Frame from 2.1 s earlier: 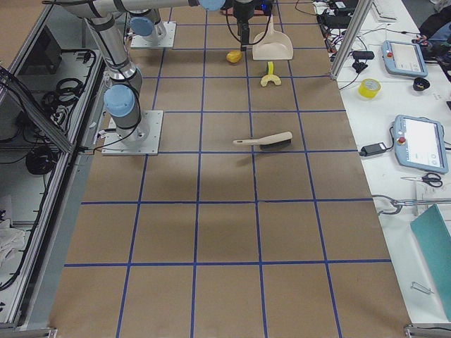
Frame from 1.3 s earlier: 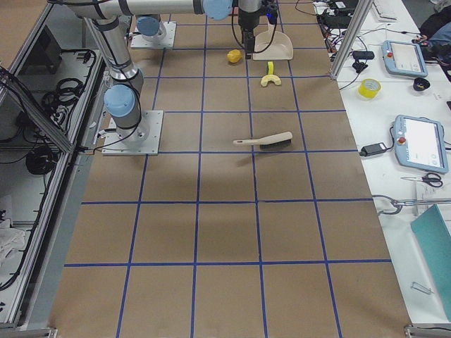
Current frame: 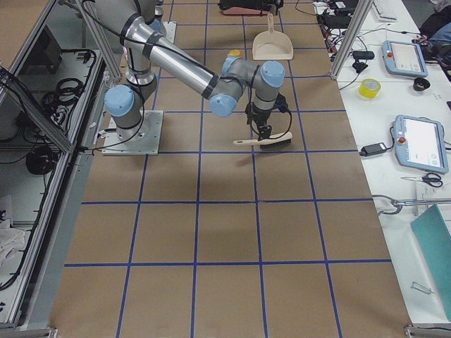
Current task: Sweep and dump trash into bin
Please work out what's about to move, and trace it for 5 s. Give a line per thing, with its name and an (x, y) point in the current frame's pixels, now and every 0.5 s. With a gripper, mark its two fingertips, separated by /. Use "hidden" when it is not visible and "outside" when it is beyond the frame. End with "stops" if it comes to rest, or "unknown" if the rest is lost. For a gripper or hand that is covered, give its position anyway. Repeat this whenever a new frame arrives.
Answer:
beige hand brush with black bristles: (268, 141) (268, 141) (268, 141) (267, 138) (267, 135) (270, 131) (272, 119) (271, 99) (269, 91) (267, 89) (266, 83)
robot's left gripper: (276, 16)/(262, 17) (279, 22)/(266, 23) (277, 27)/(264, 28) (277, 31)/(264, 33) (277, 34)/(264, 35) (275, 37)/(264, 38) (270, 39)/(269, 39) stops
robot's right gripper: (249, 124)/(259, 140) (247, 132)/(256, 147) (242, 135)/(251, 150) (242, 140)/(247, 148) (243, 142)/(246, 146) (247, 133)/(247, 138) (248, 110)/(247, 115) (247, 89)/(246, 94) (245, 86)/(245, 91) (246, 85)/(245, 89) (246, 77)/(245, 81)

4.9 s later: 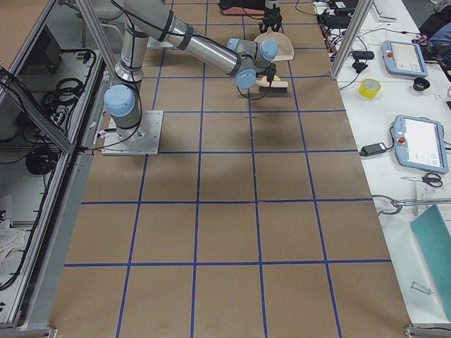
beige hand brush with black bristles: (266, 85) (265, 74) (264, 63) (264, 57) (266, 56) (267, 56) (262, 58) (243, 64) (235, 63) (230, 58) (232, 52)
beige dustpan: (273, 44) (274, 44) (274, 44) (273, 43) (272, 41) (270, 39) (264, 36) (251, 33) (245, 34) stops
orange-yellow potato-shaped lump: hidden hidden hidden (234, 56) (234, 56) (234, 56) (234, 56) (234, 56) (234, 55) (235, 54) (236, 47)
small yellow sponge: hidden hidden hidden (268, 46) hidden hidden hidden (242, 30) (240, 31) stops
pale yellow curved scrap: (271, 79) (269, 68) (267, 57) (266, 51) hidden hidden hidden (242, 38) (241, 39) (238, 42) hidden
robot's left gripper: (270, 39)/(268, 39) (270, 39)/(268, 39) (270, 38)/(269, 38) (271, 38)/(269, 38) (271, 38)/(269, 38) (270, 34)/(269, 34) (263, 28)/(261, 28) (249, 26)/(248, 26) (243, 26)/(241, 26) stops
robot's right gripper: (246, 78)/(245, 83) (247, 63)/(245, 68) (245, 50)/(243, 54) (245, 40)/(243, 44) (247, 38)/(245, 42) (251, 42)/(249, 46) (245, 50)/(243, 54) (225, 56)/(223, 60) (211, 53)/(209, 57) (210, 51)/(209, 55) (215, 51)/(214, 55)

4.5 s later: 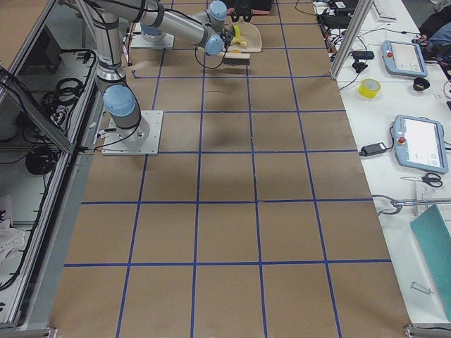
beige hand brush with black bristles: (230, 58) (232, 52) (235, 45) (237, 39) (238, 40) (247, 45) (262, 56) (275, 73) (286, 96) (288, 111) (289, 126)
beige dustpan: (242, 36) (242, 36) (242, 36) (242, 37) (244, 35) (249, 28) (256, 16) hidden hidden hidden hidden
orange-yellow potato-shaped lump: (235, 54) (236, 47) (238, 40) (239, 33) (245, 34) (247, 35) hidden hidden hidden hidden hidden
robot's left gripper: (242, 29)/(240, 29) (242, 30)/(240, 30) (242, 30)/(240, 30) (242, 30)/(240, 30) (243, 29)/(242, 29) (246, 27)/(244, 27) (249, 19)/(247, 19) outside outside outside outside
robot's right gripper: (210, 51)/(209, 55) (215, 51)/(214, 55) (215, 41)/(214, 45) (218, 31)/(217, 34) (220, 29)/(218, 33) (223, 36)/(221, 40) (238, 45)/(236, 49) (253, 68)/(252, 73) (260, 94)/(259, 99) (263, 112)/(263, 118) (263, 121)/(263, 126)

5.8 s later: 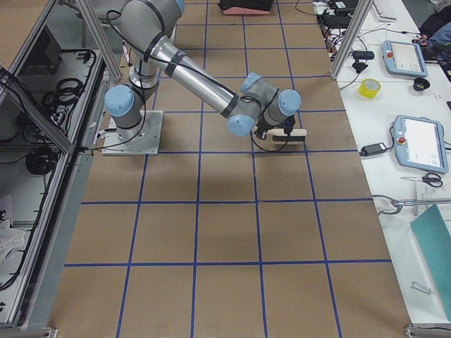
beige dustpan: hidden hidden hidden hidden (275, 4) (277, 21) (275, 33) (272, 39) stops
robot's left gripper: outside outside outside outside outside (277, 17)/(275, 18) (275, 29)/(274, 29) (273, 32)/(271, 32) (274, 34)/(270, 34) (278, 28)/(267, 28) (277, 13)/(265, 16)
robot's right gripper: (257, 128)/(256, 133) (256, 129)/(255, 135) (255, 133)/(255, 138) (255, 134)/(255, 139) (255, 134)/(255, 140) (257, 129)/(255, 144) (260, 128)/(258, 143) (266, 116)/(263, 135) (270, 83)/(269, 100) (265, 55)/(266, 69) (259, 48)/(260, 62)

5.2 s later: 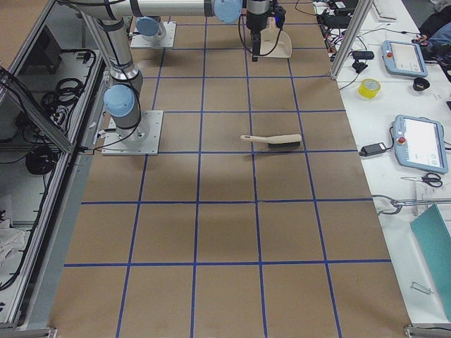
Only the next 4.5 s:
robot's left gripper: (274, 5)/(262, 10) outside outside outside stops

